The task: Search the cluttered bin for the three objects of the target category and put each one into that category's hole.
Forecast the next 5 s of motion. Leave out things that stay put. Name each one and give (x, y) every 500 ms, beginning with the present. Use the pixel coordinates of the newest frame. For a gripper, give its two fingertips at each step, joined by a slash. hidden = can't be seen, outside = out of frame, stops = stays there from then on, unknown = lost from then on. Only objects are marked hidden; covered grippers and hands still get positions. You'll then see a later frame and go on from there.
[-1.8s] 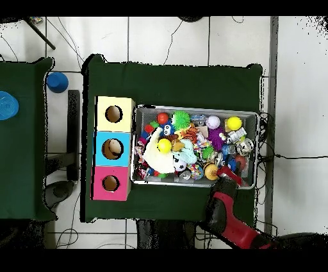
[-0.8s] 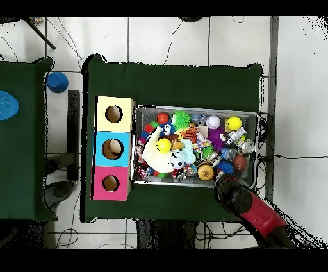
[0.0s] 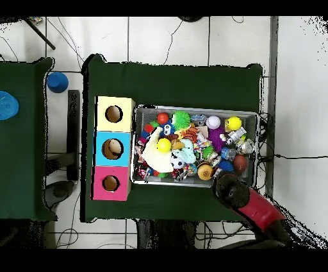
gripper: (217, 170)/(224, 175) (216, 169)/(224, 174) (218, 169)/(226, 173) (219, 168)/(226, 173) (218, 169)/(226, 173) (217, 171)/(225, 176) (217, 172)/(225, 176) (219, 168)/(227, 172) (221, 163)/(229, 167) (224, 159)/(232, 163) (224, 155)/(232, 159)

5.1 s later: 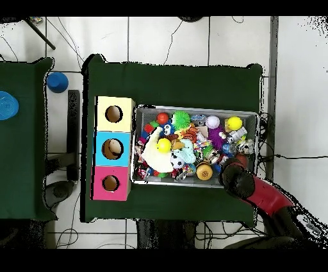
blue spiky ball with eyes: (220, 167) (220, 167) (220, 167) (220, 167) (220, 167) (220, 167) (220, 167) (220, 167) (219, 167) (217, 169) (214, 171)
clear capsule with silver toy: (212, 157) (211, 157) (211, 157) (211, 157) (211, 157) (211, 157) (211, 158) (211, 158) (210, 158) (208, 158) (205, 159)
gripper: (224, 155)/(232, 159) (224, 154)/(232, 158) (224, 154)/(232, 158) (224, 154)/(232, 158) (224, 154)/(232, 158) (224, 154)/(232, 158) (223, 153)/(231, 157) (227, 155)/(228, 155) (227, 155)/(227, 155) (224, 157)/(224, 157) (221, 164)/(221, 164)

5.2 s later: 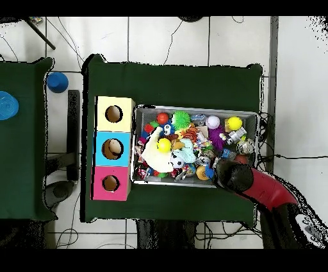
blue spiky ball with eyes: (213, 171) (211, 171) (210, 170) (208, 169) (209, 169) (213, 170) (219, 171) stops
clear capsule with silver toy: (204, 159) (203, 158) (200, 156) (199, 156) (200, 156) (205, 156) (211, 157) (213, 158) (212, 158) (210, 158) (209, 158)
gripper: (221, 164)/(221, 164) (221, 162)/(221, 162) (217, 161)/(220, 162) (212, 161)/(221, 165) (213, 162)/(221, 166) (217, 157)/(226, 162) (226, 157)/(235, 161) (230, 157)/(239, 161) (227, 158)/(236, 160) (221, 161)/(230, 162) (217, 162)/(226, 163)

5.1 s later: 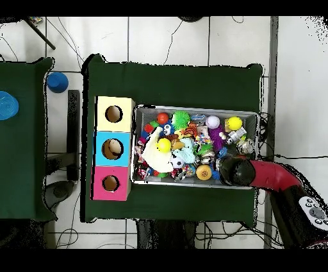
blue spiky ball with eyes: (218, 172) (218, 172) (218, 172) (215, 174) (212, 175) (212, 176) (212, 176) (212, 176) (213, 176) hidden (217, 174)
gripper: (217, 163)/(226, 163) (221, 162)/(221, 162) (221, 162)/(221, 162) (220, 164)/(220, 164) (218, 166)/(218, 166) (216, 168)/(218, 168) (210, 168)/(219, 168) (206, 164)/(215, 163) (200, 166)/(209, 163) (196, 163)/(204, 158) (200, 161)/(208, 156)

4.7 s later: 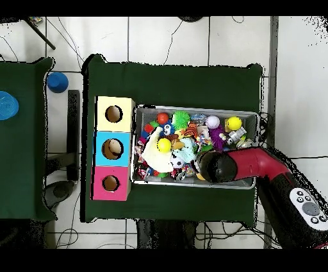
blue spiky ball with eyes: hidden (217, 174) (219, 174) (222, 173) (222, 173) (222, 172) (221, 170) (221, 170) (222, 170) (223, 171) (224, 172)
gripper: (196, 161)/(204, 156) (203, 161)/(211, 156) (209, 163)/(217, 157) (213, 163)/(221, 158) (215, 165)/(223, 160) (216, 168)/(223, 162) (217, 171)/(224, 166) (218, 174)/(225, 168) (220, 173)/(227, 167) (226, 170)/(233, 164) (234, 167)/(241, 161)

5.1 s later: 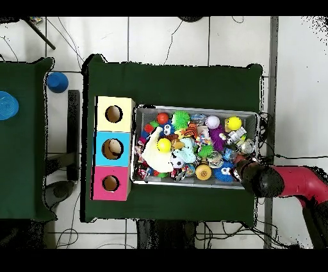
gripper: (234, 167)/(241, 161) (228, 161)/(235, 154) (225, 161)/(232, 154) (225, 160)/(231, 154) (225, 159)/(232, 153) (226, 157)/(233, 151) stops

